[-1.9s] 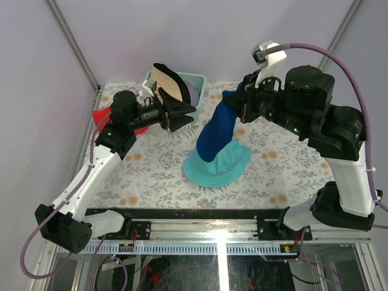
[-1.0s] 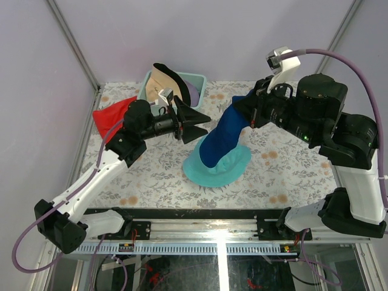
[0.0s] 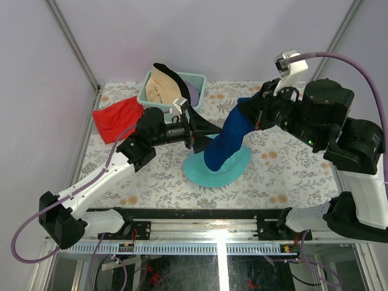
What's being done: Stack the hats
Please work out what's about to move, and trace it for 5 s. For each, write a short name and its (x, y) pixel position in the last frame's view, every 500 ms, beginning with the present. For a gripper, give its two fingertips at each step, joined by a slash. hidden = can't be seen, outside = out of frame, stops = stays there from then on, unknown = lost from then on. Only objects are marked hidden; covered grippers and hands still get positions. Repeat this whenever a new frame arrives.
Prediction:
dark blue bucket hat: (230, 135) (233, 137) (230, 144) (218, 142) (212, 148) (211, 153) (212, 155) (212, 155) (212, 155) stops
robot's left gripper: (220, 141)/(222, 129) (219, 133)/(219, 133) (211, 136)/(211, 136) (197, 130)/(197, 130) (185, 136)/(185, 136) (183, 146)/(183, 146) (181, 150)/(181, 150) stops
robot's right gripper: (240, 103)/(240, 103) (248, 112)/(248, 112) (245, 124)/(245, 124) (232, 128)/(232, 128) (222, 134)/(228, 132) (241, 131)/(254, 131) (242, 143)/(252, 147) (243, 156)/(248, 162) (242, 155)/(243, 163) (242, 156)/(242, 158) (241, 164)/(241, 164)

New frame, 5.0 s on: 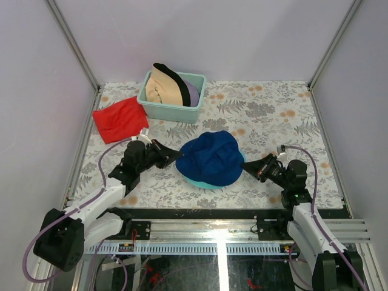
dark blue bucket hat: (211, 159) (211, 159) (210, 159) (217, 158) stops
robot's left gripper: (181, 153)/(181, 153) (180, 153)/(180, 153) (180, 152)/(180, 152) (176, 155)/(176, 155) (175, 153)/(175, 153) (172, 151)/(175, 146) (161, 111)/(167, 103) (151, 81)/(161, 74) (161, 82)/(170, 74) (167, 78)/(173, 71) (168, 107)/(173, 101)
robot's right gripper: (241, 164)/(241, 164) (243, 161)/(243, 161) (242, 162)/(242, 162) (244, 167)/(244, 167) (248, 159)/(248, 159) (245, 157)/(252, 161) (252, 148)/(264, 152) (255, 144)/(267, 148) (256, 141)/(269, 145) (252, 114)/(264, 117) (223, 77)/(234, 78)

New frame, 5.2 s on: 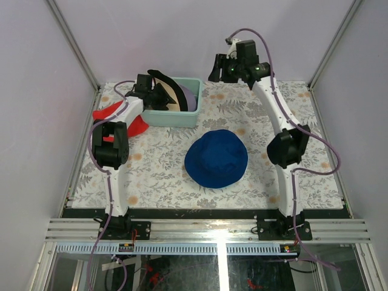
beige hat with black lining: (166, 94) (164, 98) (163, 99) (163, 99) (163, 99) (172, 96) (186, 95) (183, 98) (180, 101) (176, 104) (176, 104)
light teal plastic bin: (170, 102) (168, 106) (167, 107) (167, 107) (168, 107) (176, 104) (187, 102) (183, 105) (178, 108) (172, 109) (173, 109)
purple hat: (186, 99) (185, 102) (184, 103) (184, 103) (185, 103) (192, 103) (201, 102) (197, 104) (192, 105) hidden hidden
robot's left gripper: (166, 107)/(172, 102) (165, 105)/(171, 99) (163, 111)/(169, 103) (158, 124)/(160, 112) (160, 125)/(162, 112) (164, 109)/(165, 108) (162, 102)/(163, 101) (148, 105)/(156, 99) (156, 93)/(163, 87) (180, 109)/(185, 105) (187, 113)/(192, 110)
robot's right gripper: (210, 79)/(220, 79) (202, 90)/(212, 91) (196, 94)/(205, 94) (205, 98)/(216, 99) (214, 98)/(226, 99) (222, 97)/(234, 98) (223, 97)/(235, 98) (220, 98)/(224, 98) (205, 107)/(206, 107) (213, 101)/(214, 101) (226, 97)/(229, 98)

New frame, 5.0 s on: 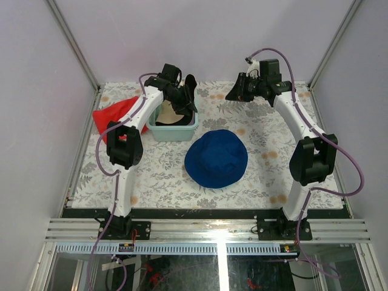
beige hat with black lining: (176, 104) (176, 103) (175, 102) (175, 92) (175, 65) (176, 39) (192, 57) (215, 80) (230, 97) (235, 102) (236, 101)
light teal plastic bin: (173, 109) (172, 109) (171, 108) (171, 107) (172, 104) (173, 101) stops
robot's left gripper: (187, 113)/(192, 110) (178, 110)/(184, 107) (170, 107)/(178, 103) (173, 101)/(181, 96) (171, 89)/(171, 89) (159, 35)/(159, 35) (171, 29)/(171, 29) (209, 65)/(209, 65) (222, 87)/(222, 87) stops
robot's right gripper: (227, 98)/(229, 98) (228, 99)/(230, 99) (228, 101)/(230, 102) (228, 103)/(231, 103) (228, 103)/(231, 104) (227, 105)/(231, 105) (229, 77)/(238, 76) (241, 74)/(252, 75) (247, 84)/(261, 84) (242, 103)/(257, 102) (249, 105)/(265, 104)

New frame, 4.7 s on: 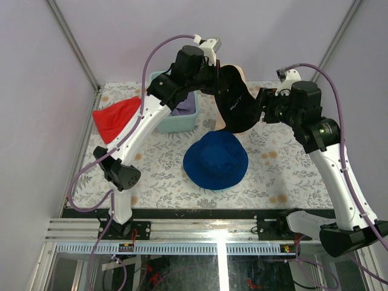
dark blue bucket hat: (216, 161) (216, 161) (216, 161) (215, 164) (215, 169) stops
teal bucket hat: (216, 164) (216, 164) (216, 164) (215, 167) (215, 172) stops
beige hat with black lining: (236, 100) (235, 101) (226, 110) (221, 119) (216, 133) (204, 137) (198, 131) (208, 116) (212, 116) (218, 122) (222, 132)
robot's left gripper: (224, 85)/(224, 85) (223, 86)/(223, 86) (200, 95)/(200, 95) (193, 114)/(193, 114) (193, 136)/(193, 136) (183, 141)/(183, 141) (187, 126)/(187, 126) (194, 112)/(194, 112) (199, 116)/(199, 116) (202, 124)/(202, 124) (190, 133)/(195, 138)
robot's right gripper: (247, 109)/(263, 108) (255, 101)/(255, 101) (258, 103)/(258, 103) (251, 118)/(251, 118) (249, 140)/(249, 140) (249, 149)/(257, 146) (239, 112)/(250, 110) (220, 83)/(236, 84) (205, 98)/(221, 99) (216, 103)/(216, 103) (225, 117)/(225, 117)

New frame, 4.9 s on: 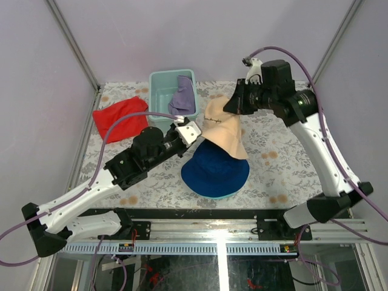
beige hat with black lining: (224, 127) (218, 145) (214, 159) stops
robot's left gripper: (196, 131)/(198, 134) (179, 138)/(186, 143) (166, 148)/(177, 148) (175, 156)/(180, 148) (184, 162)/(188, 153) (191, 160)/(191, 158) stops
robot's right gripper: (225, 109)/(225, 109) (216, 145)/(216, 145) (211, 151)/(211, 151) (210, 153)/(210, 153) (212, 150)/(212, 150) (211, 151)/(211, 151) (216, 153)/(229, 146) (242, 152)/(256, 152) (249, 156)/(255, 163) (245, 161)/(249, 169) (246, 167)/(247, 168)

